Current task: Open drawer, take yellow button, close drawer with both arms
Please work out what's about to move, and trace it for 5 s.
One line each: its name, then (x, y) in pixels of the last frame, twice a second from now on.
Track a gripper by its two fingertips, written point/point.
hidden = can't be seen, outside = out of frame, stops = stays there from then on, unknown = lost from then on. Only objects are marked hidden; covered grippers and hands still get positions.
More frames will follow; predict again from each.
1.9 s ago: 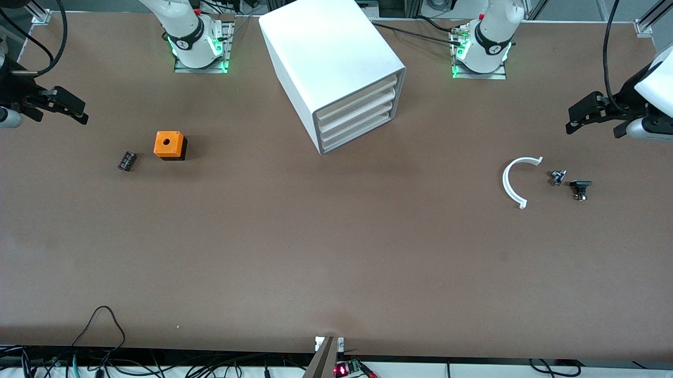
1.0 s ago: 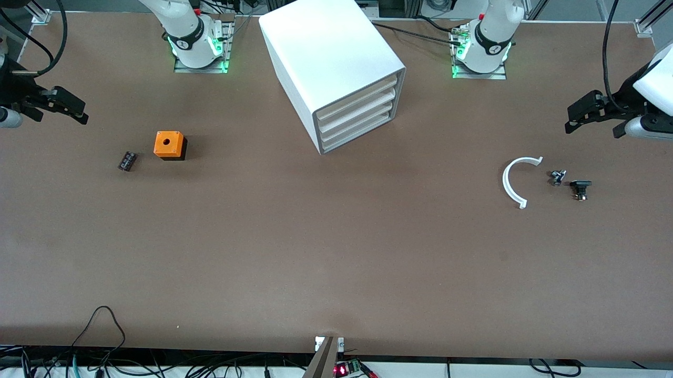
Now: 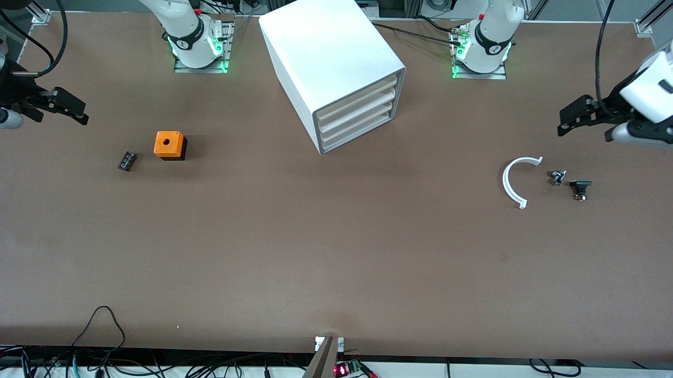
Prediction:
white drawer: (343, 62) (343, 62) (343, 62) (343, 62) (343, 62) (343, 62) (343, 62) (347, 74) (369, 120) (375, 131) (375, 131)
yellow push button with black body: hidden hidden hidden hidden hidden hidden hidden hidden (366, 125) (373, 136) (373, 136)
robot's left gripper: (559, 133)/(602, 139) (508, 148)/(544, 155) (465, 140)/(493, 147) (417, 125)/(435, 134) (387, 100)/(400, 108) (375, 87)/(387, 96) (374, 85)/(379, 89) (378, 101)/(383, 104) (403, 144)/(406, 146) (409, 161)/(420, 165) (447, 186)/(460, 191)
robot's right gripper: (44, 119)/(85, 122) (56, 130)/(96, 132) (57, 130)/(97, 132) (66, 131)/(105, 132) (71, 130)/(111, 130) (73, 129)/(112, 130) (83, 132)/(122, 126) (89, 143)/(127, 129) (124, 173)/(157, 155) (227, 188)/(247, 158) (305, 176)/(310, 140)

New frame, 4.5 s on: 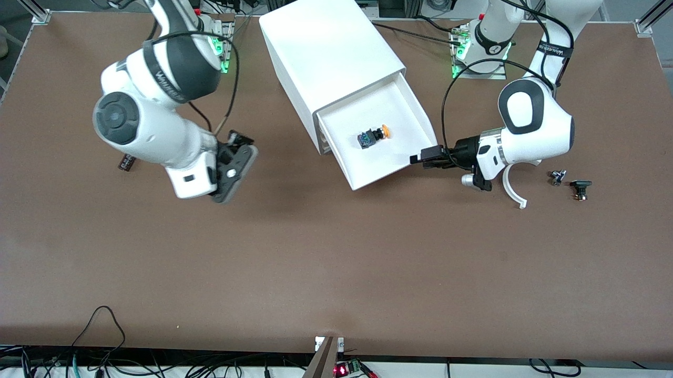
yellow push button with black body: (373, 136) (373, 136) (373, 136) (373, 136) (373, 136) (373, 136) (374, 136) (372, 136) (349, 149) (295, 165) (216, 185)
robot's left gripper: (410, 161)/(420, 165) (448, 186)/(462, 191) (484, 187)/(502, 195) (534, 177)/(564, 189) (573, 154)/(611, 157) (573, 145)/(610, 139) (573, 140)/(611, 133) (572, 140)/(611, 133) (572, 140)/(611, 133) (553, 145)/(592, 139) (468, 164)/(500, 151)
robot's right gripper: (229, 188)/(249, 157) (306, 175)/(311, 140) (353, 161)/(348, 129) (367, 163)/(360, 133) (364, 157)/(357, 127) (368, 154)/(359, 125) (367, 148)/(362, 131) (369, 146)/(365, 134) (356, 149)/(357, 134) (266, 191)/(280, 180) (182, 200)/(197, 196)

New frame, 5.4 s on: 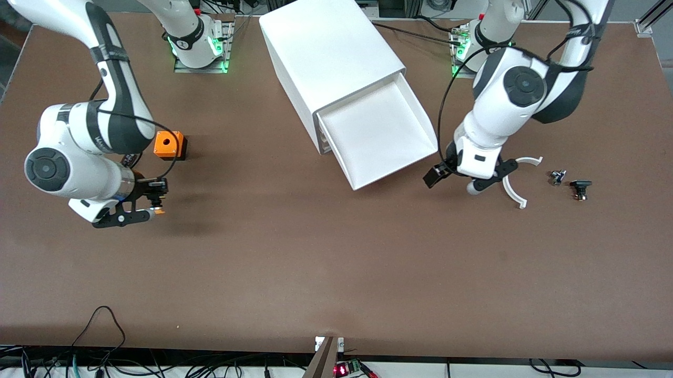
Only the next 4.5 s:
white drawer: (375, 131) (375, 131) (370, 120) (356, 90) (344, 65) stops
robot's left gripper: (428, 184)/(453, 169) (417, 185)/(441, 170) (394, 168)/(419, 156) (366, 137)/(394, 130) (355, 118)/(383, 114) (360, 123)/(388, 118) (417, 166)/(445, 156) (488, 170)/(524, 167) (550, 152)/(591, 155) (581, 147)/(624, 151)
robot's right gripper: (149, 193)/(163, 191) (150, 199)/(162, 195) (149, 192)/(164, 188) (136, 194)/(165, 188) (136, 190)/(170, 191) (95, 147)/(136, 149) (55, 148)/(96, 155) (48, 143)/(88, 151) (46, 143)/(87, 147) (52, 134)/(93, 136)

